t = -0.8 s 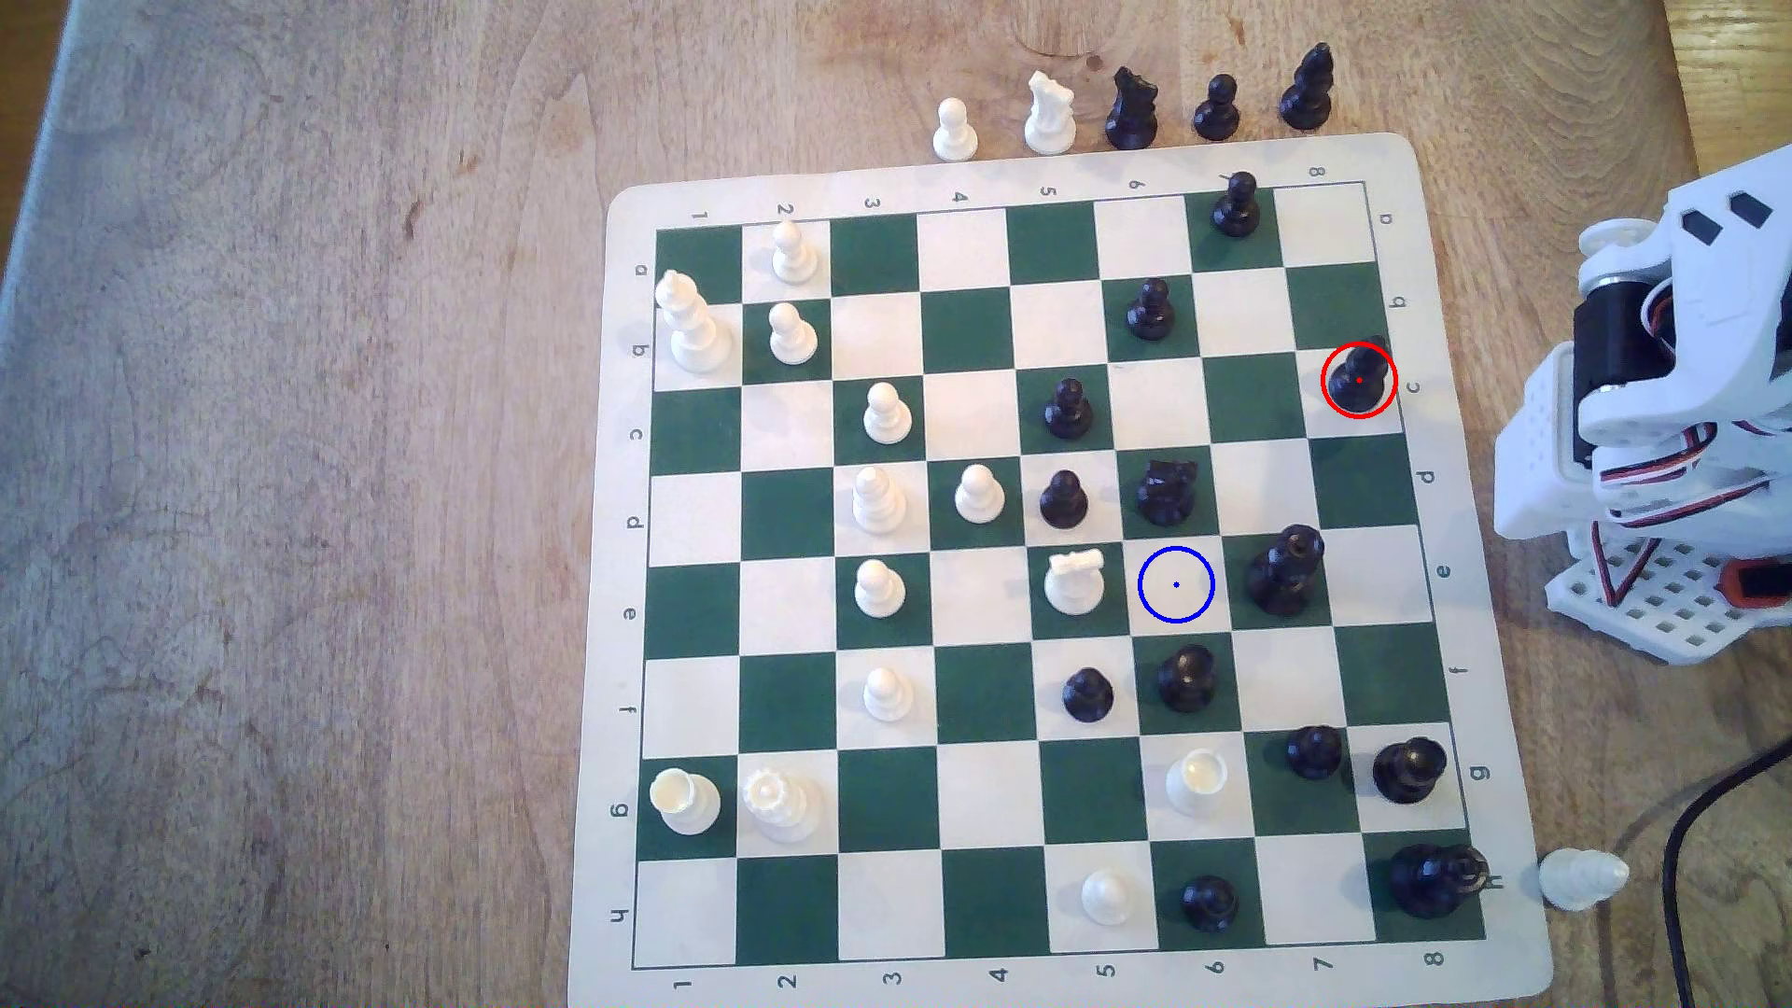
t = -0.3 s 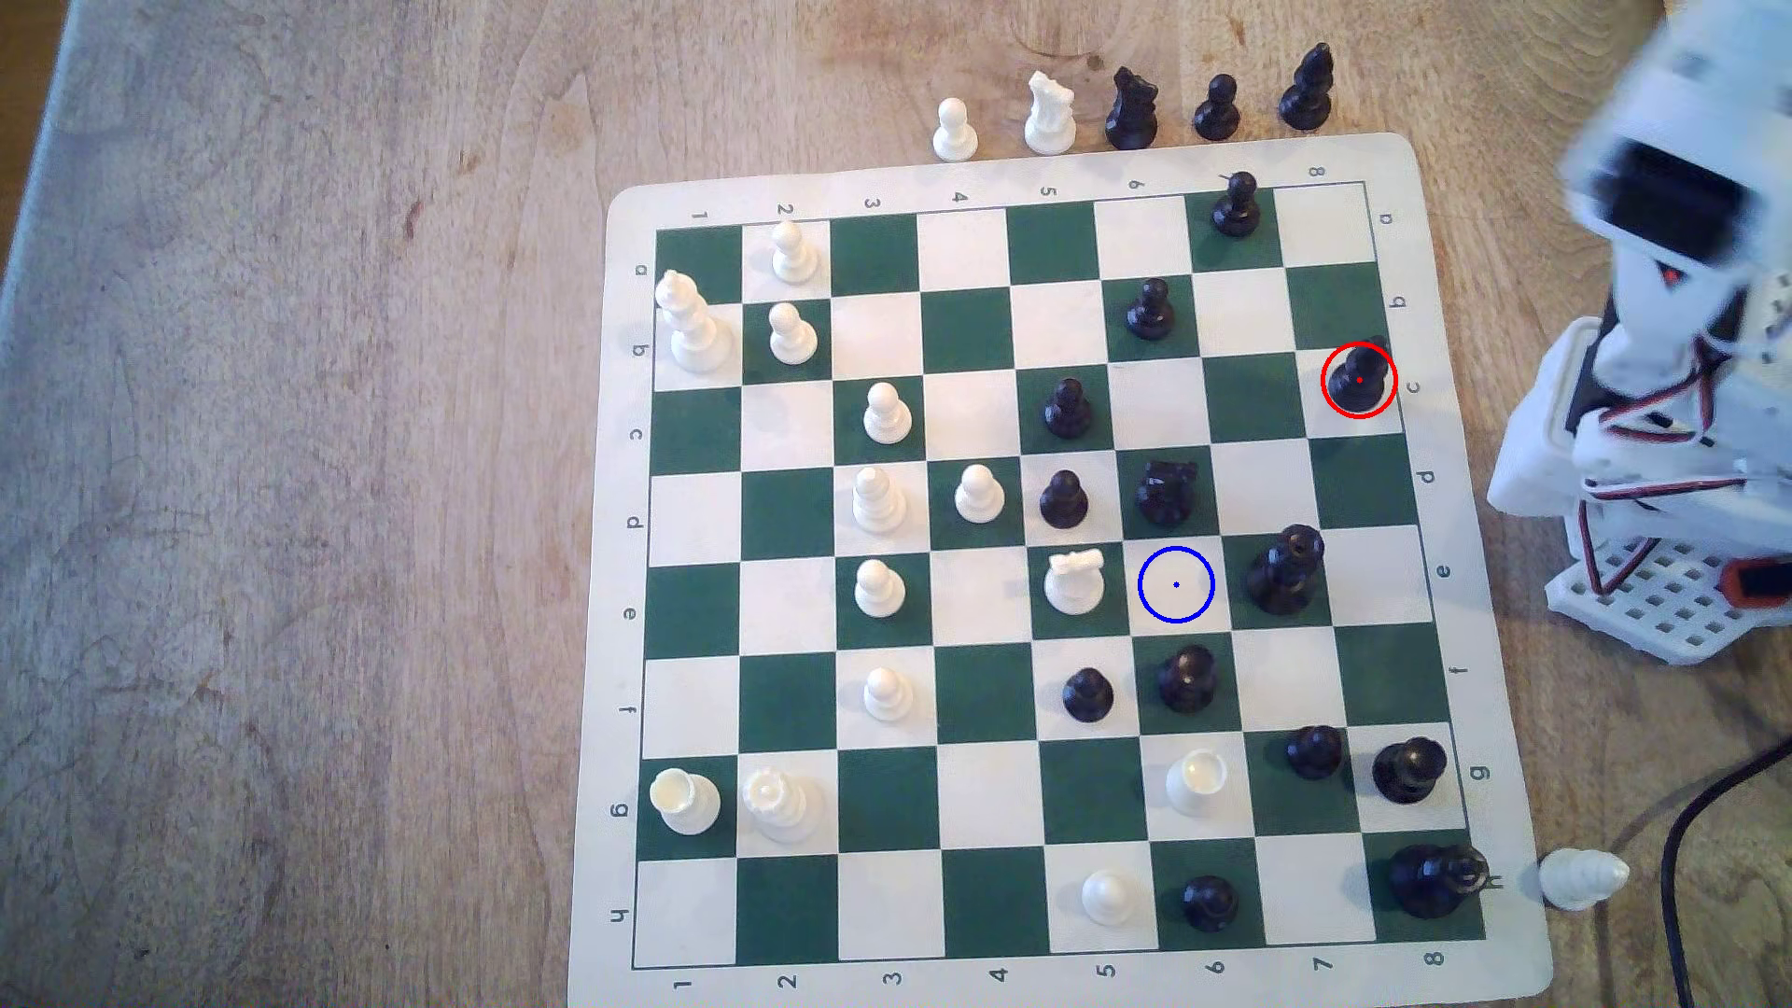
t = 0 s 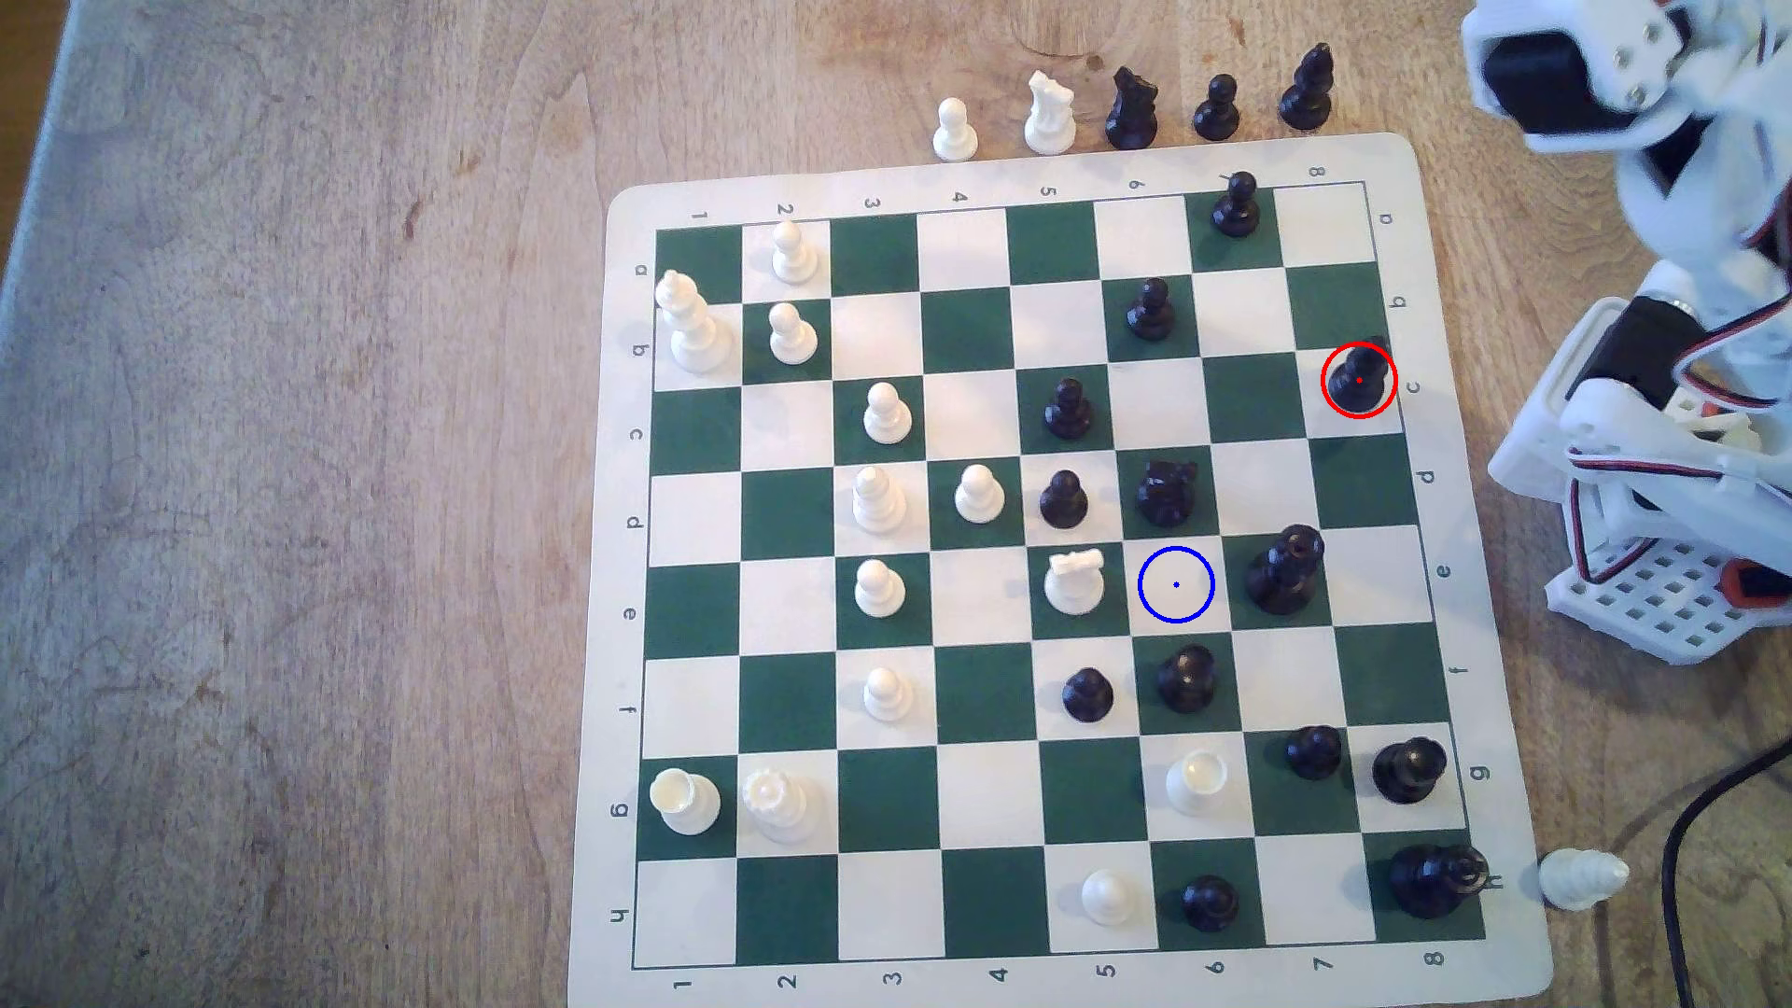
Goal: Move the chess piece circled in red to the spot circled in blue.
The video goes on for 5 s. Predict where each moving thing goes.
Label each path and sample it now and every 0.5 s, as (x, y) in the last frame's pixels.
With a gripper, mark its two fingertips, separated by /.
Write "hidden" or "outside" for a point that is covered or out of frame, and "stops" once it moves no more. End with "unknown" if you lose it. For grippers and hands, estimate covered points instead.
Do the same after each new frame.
black bishop: (1358, 375) (1358, 375) (1358, 375) (1358, 375) (1358, 376) (1358, 378) (1358, 380) (1308, 408) (1245, 442) (1207, 462) hidden
gripper: outside (1366, 130)/(1366, 130) (1413, 331)/(1434, 309) (1411, 373)/(1444, 327) (1382, 380)/(1408, 343) (1345, 374)/(1368, 342) (1339, 376)/(1349, 360) (1367, 380)/(1377, 365) (1294, 406)/(1298, 388) (1182, 499)/(1182, 480) (1170, 583)/(1167, 564)

